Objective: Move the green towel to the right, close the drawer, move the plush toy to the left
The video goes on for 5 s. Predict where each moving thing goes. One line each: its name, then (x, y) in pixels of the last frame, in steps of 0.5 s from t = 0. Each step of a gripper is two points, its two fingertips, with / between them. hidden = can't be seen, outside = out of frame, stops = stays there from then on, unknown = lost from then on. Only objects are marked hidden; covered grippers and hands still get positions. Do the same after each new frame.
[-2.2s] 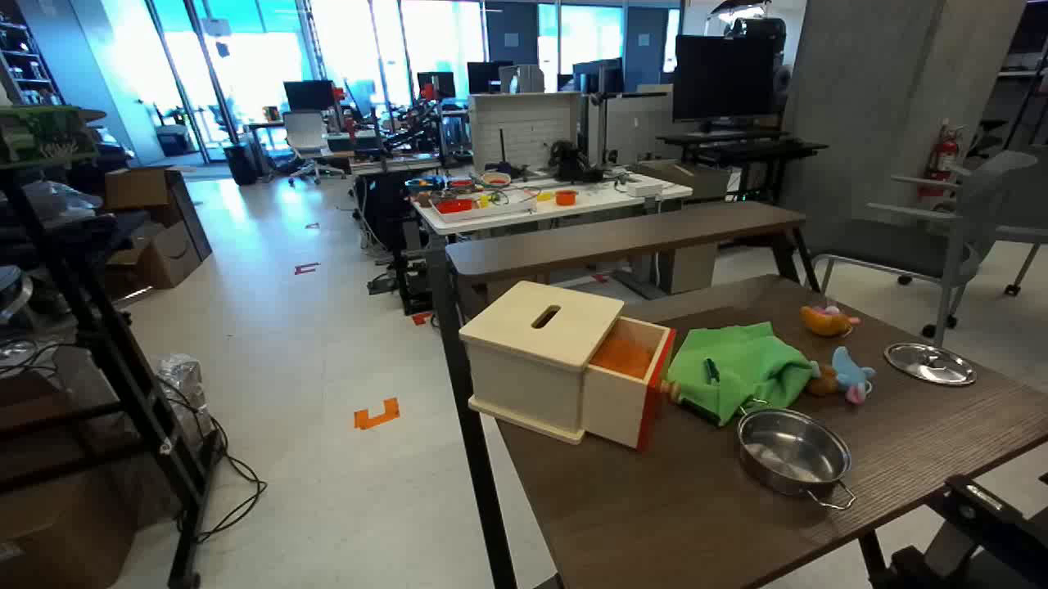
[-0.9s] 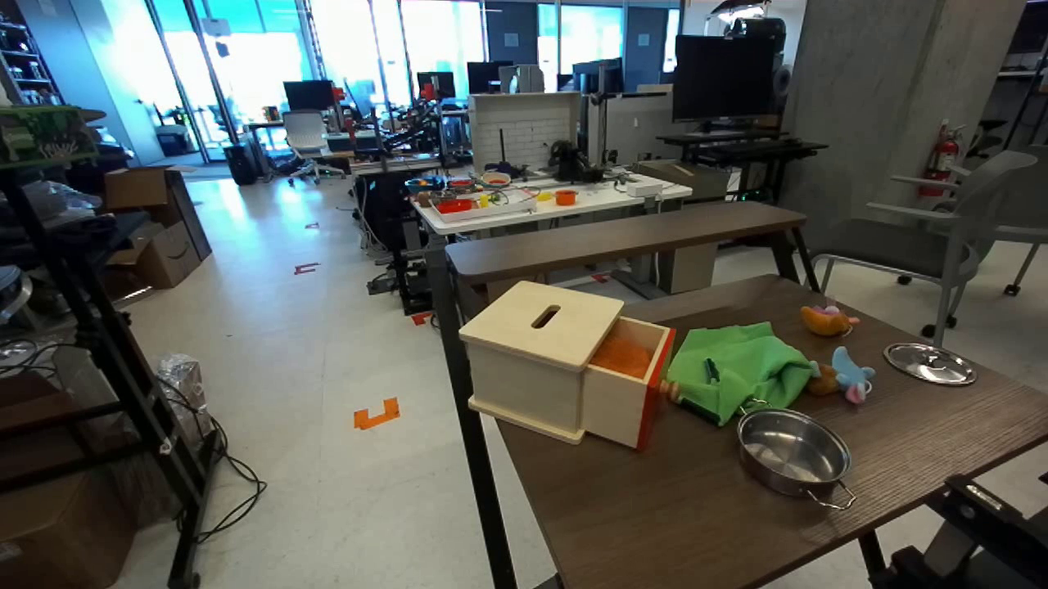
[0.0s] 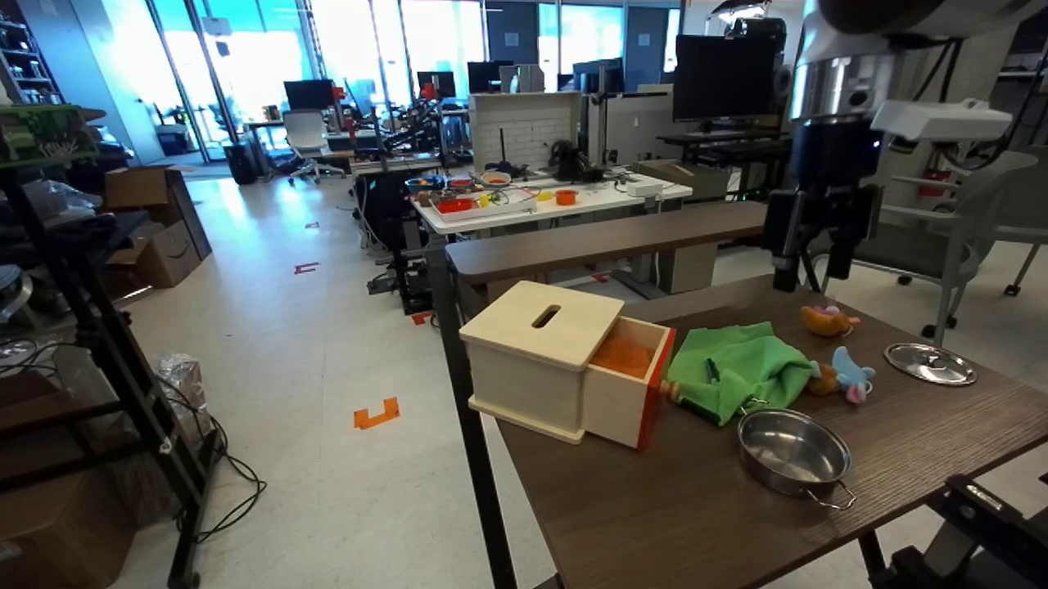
green towel: (737, 370) (737, 370) (734, 372) (731, 372) (740, 353) (750, 332) (752, 319) stops
gripper: (834, 280)/(785, 292) (794, 334)/(747, 353) (769, 355)/(724, 376) (773, 358)/(729, 379) (779, 344)/(735, 362) (792, 327)/(747, 339) (793, 314)/(748, 325) (785, 311)/(741, 324) (786, 299)/(750, 318) (785, 316)/(766, 346) (774, 350)/(774, 393)

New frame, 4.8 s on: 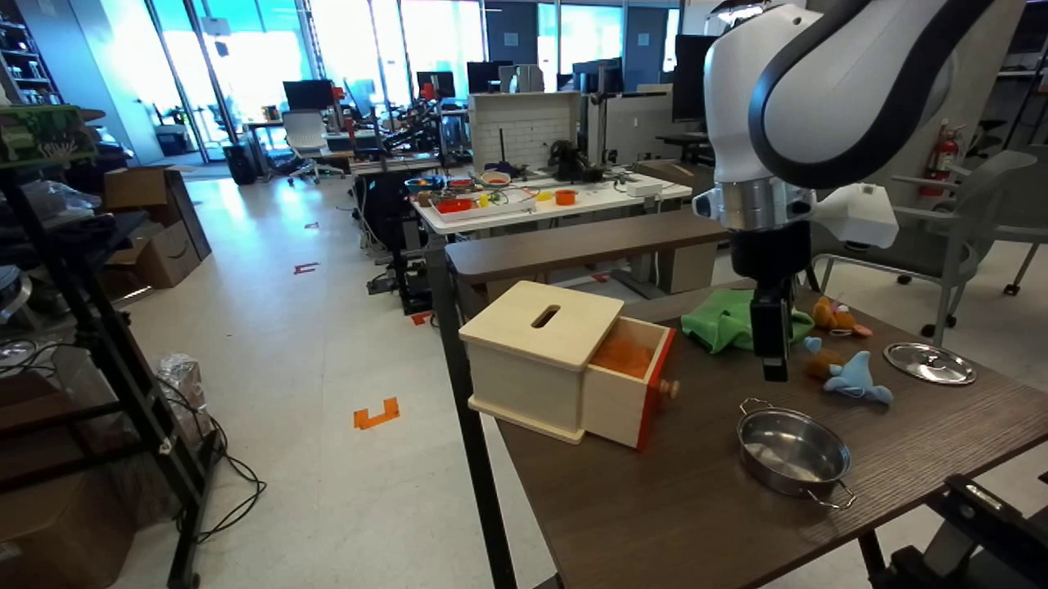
wooden drawer with red front: (622, 380) (622, 380) (622, 380) (619, 378) (614, 376) (592, 371) (574, 367) stops
gripper: (783, 340)/(777, 379) (741, 355)/(746, 401) (708, 357)/(715, 404) (685, 366)/(687, 414) (672, 365)/(668, 412) (649, 360)/(642, 406) (619, 358)/(608, 403) (617, 359)/(604, 404) (667, 346)/(652, 389) (740, 315)/(719, 353) (819, 304)/(790, 332)

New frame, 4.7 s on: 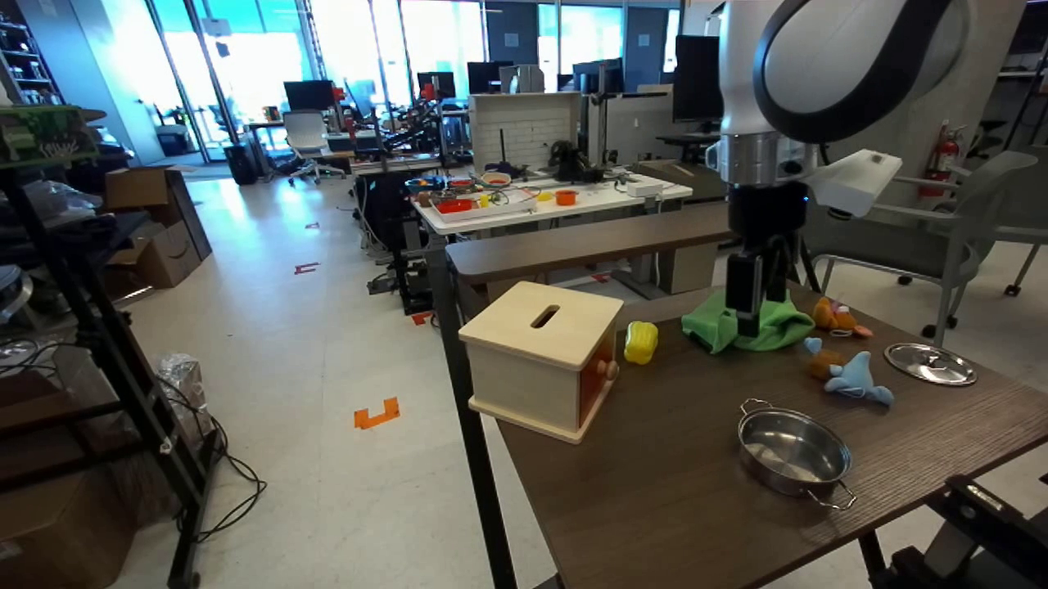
blue and brown plush toy: (847, 373) (847, 373) (847, 373) (847, 372) (838, 363) (813, 344) (788, 329) (757, 345) (725, 358) (703, 369) (693, 375)
gripper: (773, 302)/(748, 334) (845, 310)/(814, 336) (845, 337)/(812, 362) (841, 359)/(819, 376) (828, 360)/(824, 363) (800, 331)/(797, 333) (773, 323)/(771, 324) (741, 340)/(739, 342) (711, 353)/(709, 355) (687, 364)/(686, 366) (681, 356)/(669, 374)

